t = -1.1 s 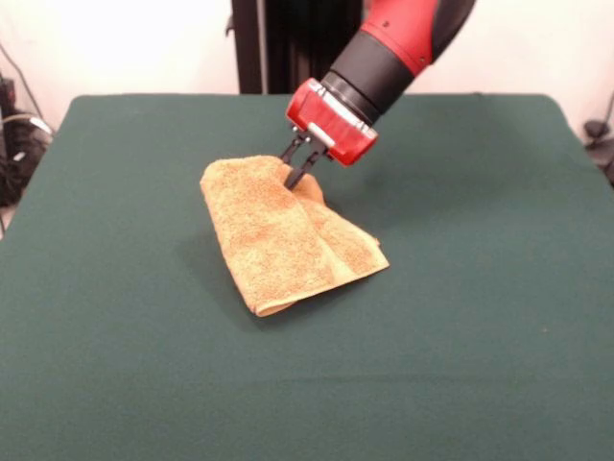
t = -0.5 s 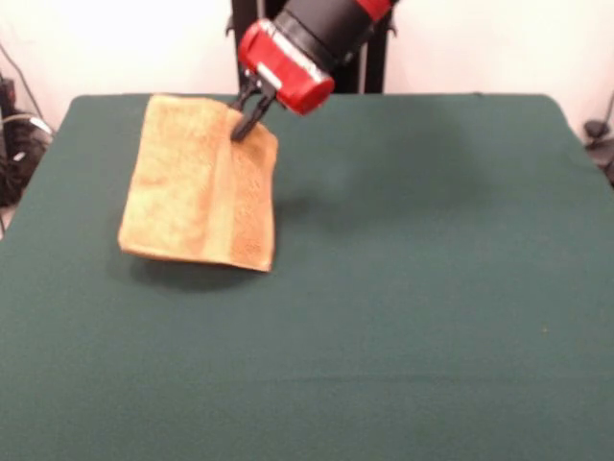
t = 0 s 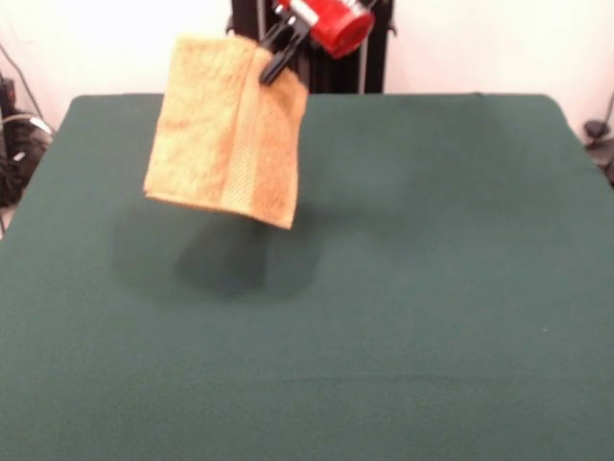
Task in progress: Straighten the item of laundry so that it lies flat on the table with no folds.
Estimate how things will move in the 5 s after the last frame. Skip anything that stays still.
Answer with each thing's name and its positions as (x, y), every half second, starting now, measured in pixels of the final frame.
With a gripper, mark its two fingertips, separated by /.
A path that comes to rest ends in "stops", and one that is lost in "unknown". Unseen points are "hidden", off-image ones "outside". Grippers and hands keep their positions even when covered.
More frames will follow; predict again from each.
orange towel: (228, 132) (231, 105) (200, 197) (222, 229) (288, 238) (328, 231) (341, 213) (341, 209) stops
gripper: (259, 70)/(257, 69) (257, 42)/(255, 41) (213, 160)/(211, 159) (275, 209)/(274, 209) (337, 218)/(335, 217) (376, 206)/(367, 203) (389, 189)/(365, 177) (388, 175)/(365, 163) (397, 120)/(376, 104) (399, 96)/(377, 78) (396, 129)/(367, 115)

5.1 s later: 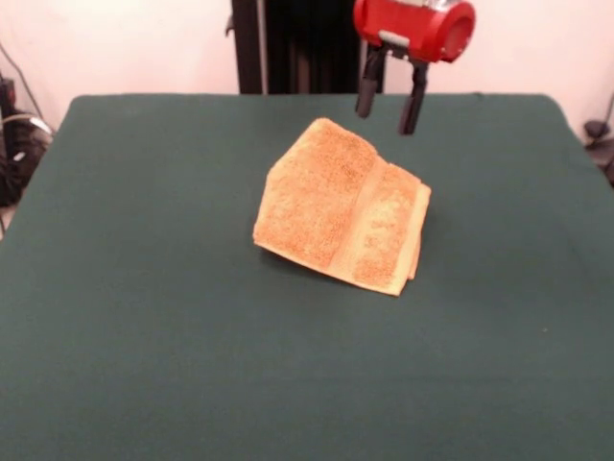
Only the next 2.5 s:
orange towel: (341, 208) (341, 208) (341, 208) (341, 208) (343, 204) (350, 185)
gripper: (398, 129)/(368, 116) (411, 140)/(374, 128) (367, 211)/(330, 198) (345, 270)/(314, 254) (356, 250)/(331, 231) (350, 244)/(328, 224)

